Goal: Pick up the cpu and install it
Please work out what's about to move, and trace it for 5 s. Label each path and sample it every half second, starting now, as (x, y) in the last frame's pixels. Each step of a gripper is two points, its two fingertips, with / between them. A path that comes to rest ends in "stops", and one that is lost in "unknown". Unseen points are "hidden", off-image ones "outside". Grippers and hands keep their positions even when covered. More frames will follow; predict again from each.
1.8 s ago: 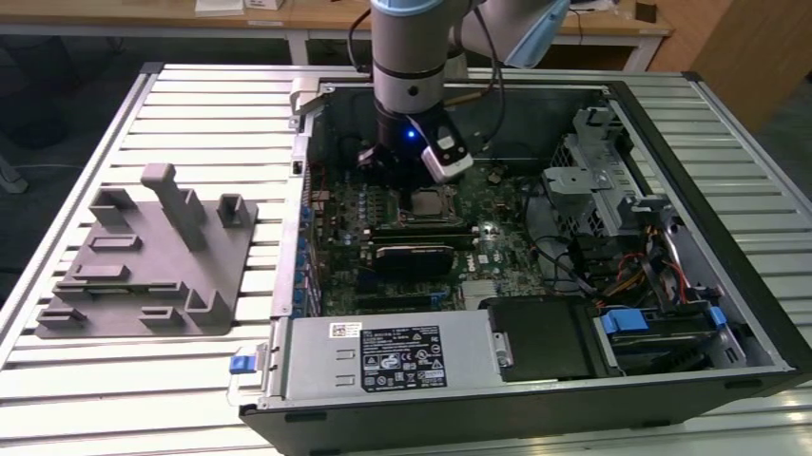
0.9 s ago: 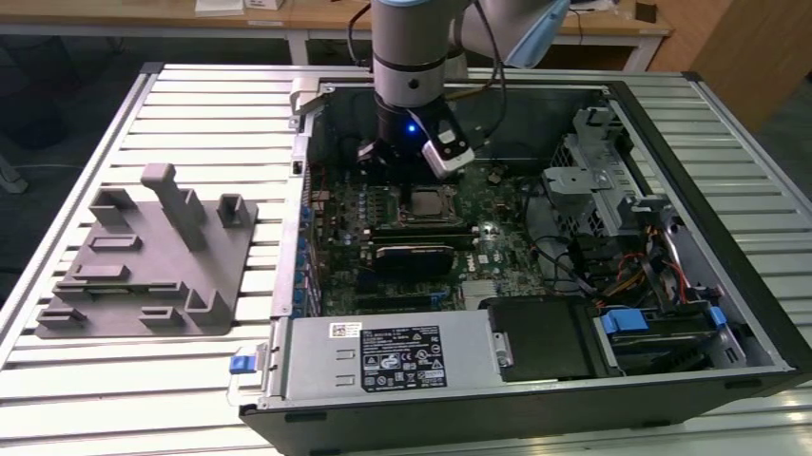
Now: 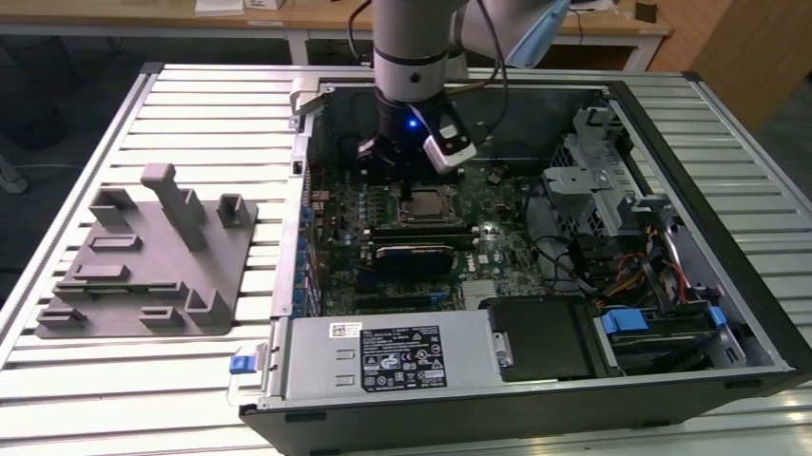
gripper: (405, 197)/(405, 197) (411, 197)/(411, 197) (420, 197)/(420, 197) (425, 197)/(425, 197) (426, 194)/(425, 194) (426, 194)/(425, 194) (426, 194)/(426, 194) (426, 194)/(425, 194) (420, 194)/(419, 194) (407, 194)/(407, 194) (394, 194)/(394, 194)

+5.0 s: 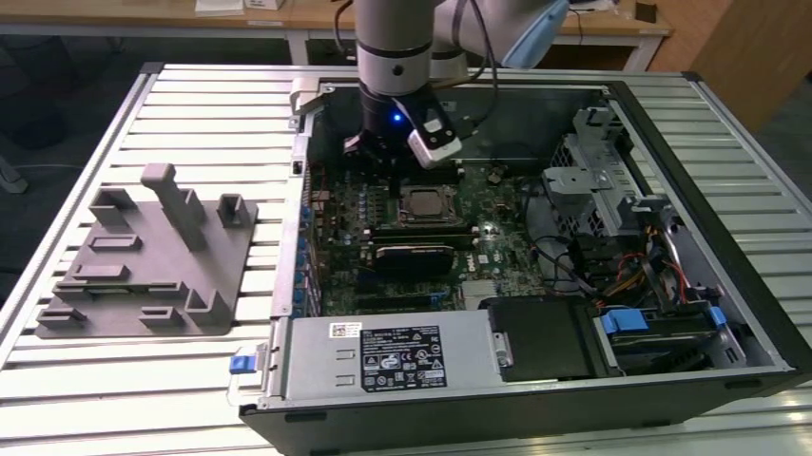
gripper: (394, 194)/(394, 194) (387, 194)/(387, 194) (387, 193)/(386, 193) (387, 190)/(387, 190) (388, 187)/(388, 187) (386, 187)/(386, 187) (383, 184)/(382, 184) (379, 180)/(378, 180) (376, 175)/(375, 175) (374, 170)/(374, 170) (375, 168)/(374, 168)

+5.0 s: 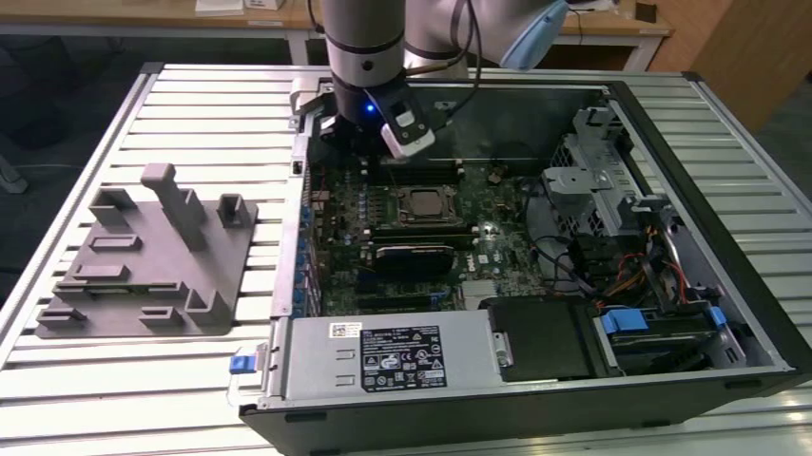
metal CPU socket lever: (379, 175) (379, 175) (379, 175) (379, 175) (383, 174) (386, 172) (395, 170) (407, 173) (420, 177) stops
gripper: (375, 168)/(374, 168) (375, 166)/(374, 166) (375, 165)/(375, 165) (375, 164)/(375, 164) (377, 163)/(376, 163) (383, 163)/(383, 163) (392, 163)/(391, 163) (400, 163)/(400, 163) stops

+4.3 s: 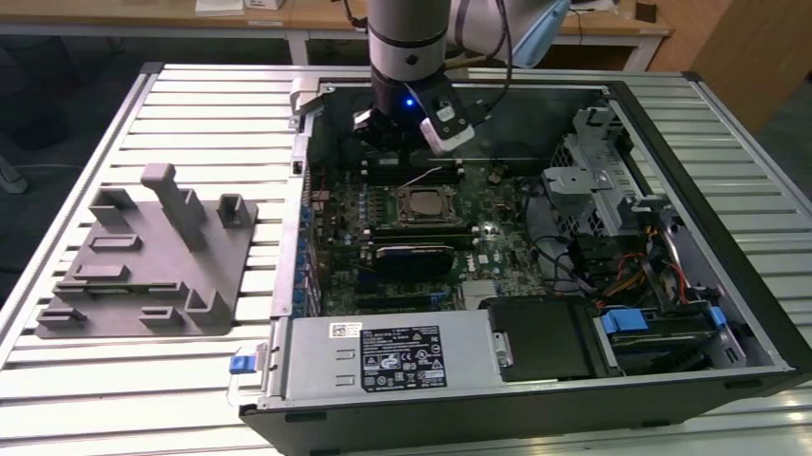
gripper: (403, 163)/(403, 163) (404, 164)/(403, 164) (404, 166)/(404, 166) (406, 169)/(405, 169) (408, 171)/(407, 171) (409, 172)/(409, 172) (409, 172)/(409, 172) (411, 172)/(410, 172) (413, 173)/(413, 173) stops

